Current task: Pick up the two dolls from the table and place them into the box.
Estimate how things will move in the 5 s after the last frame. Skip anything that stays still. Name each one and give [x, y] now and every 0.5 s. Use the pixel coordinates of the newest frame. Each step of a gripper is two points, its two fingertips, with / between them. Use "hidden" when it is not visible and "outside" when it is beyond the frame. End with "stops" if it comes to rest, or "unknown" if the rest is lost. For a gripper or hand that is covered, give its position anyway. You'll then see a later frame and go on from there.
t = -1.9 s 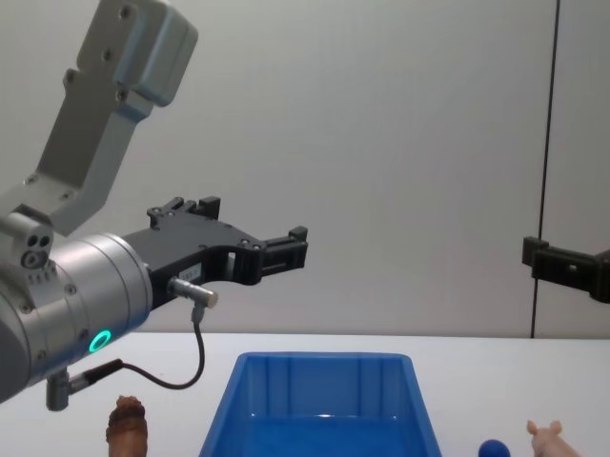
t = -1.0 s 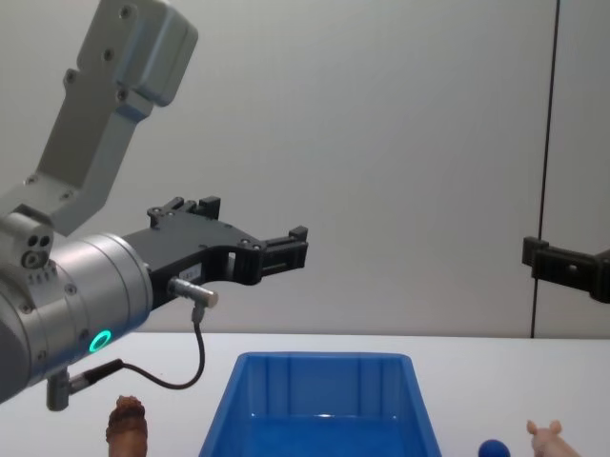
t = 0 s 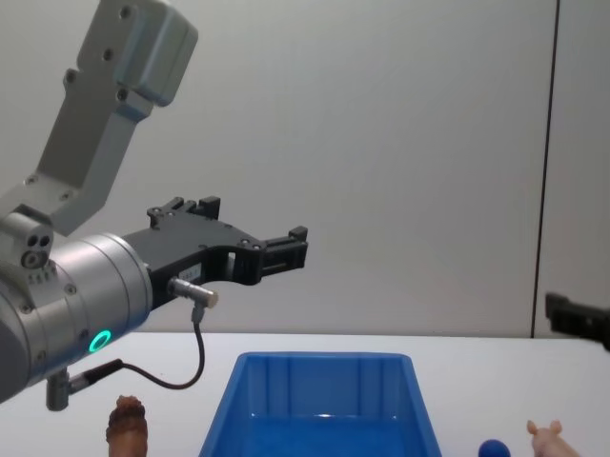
pink toy pig: [553, 446] [553, 446] [553, 446] [557, 443] [561, 440] [555, 414] [521, 356] [417, 352] [288, 451] hidden hidden
right gripper: [552, 306]/[608, 292] [563, 387]/[608, 372] [543, 454]/[608, 437] [550, 455]/[607, 445] [556, 455]/[604, 452] [548, 435]/[592, 431] [507, 383]/[554, 373] [415, 355]/[464, 343] [332, 364]/[394, 344] [365, 382]/[443, 359] [428, 390]/[517, 368]

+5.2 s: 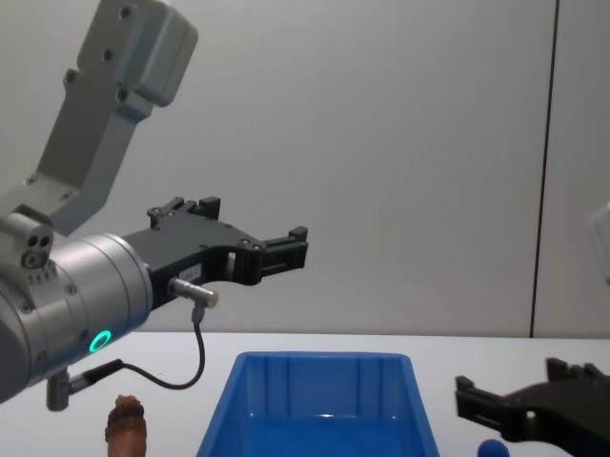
blue rounded toy: [494, 451] hidden [494, 451] [494, 451] [498, 447] [499, 428] [468, 357] [384, 335] [274, 416] stops
right gripper: [462, 390]/[553, 370] [472, 425]/[560, 405] [461, 444]/[544, 424] [455, 448]/[516, 434] [473, 447]/[508, 439] [477, 417]/[513, 414] [447, 348]/[483, 344] [360, 323]/[392, 310] [281, 371]/[339, 340] [321, 381]/[400, 342] [401, 369]/[488, 338]

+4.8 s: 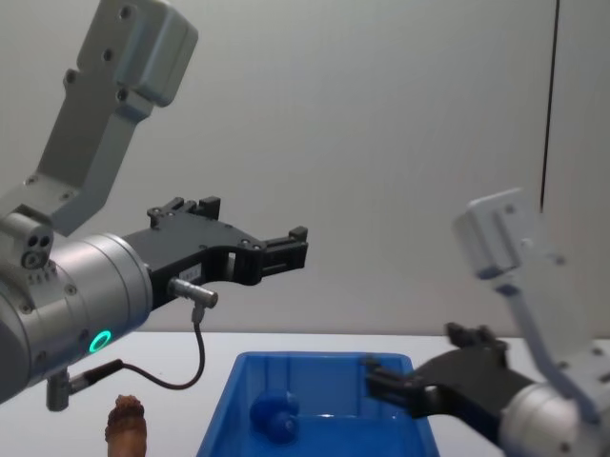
brown toy lion: [127, 431] [127, 431] [127, 431] [127, 431] [127, 431] [127, 431] [127, 431] [127, 431] [131, 420] [145, 367] [197, 317]
left gripper: [213, 209]/[300, 242] [213, 209]/[300, 242] [179, 234]/[267, 259] [138, 274]/[227, 289] [97, 337]/[186, 343] [77, 394]/[164, 400] [76, 430]/[159, 439] [101, 446]/[153, 454] [114, 431]/[151, 438] [130, 372]/[165, 379] [182, 320]/[217, 329]
right gripper: [370, 369]/[454, 335] [449, 368]/[539, 342] [471, 369]/[562, 345] [486, 369]/[578, 347] stops

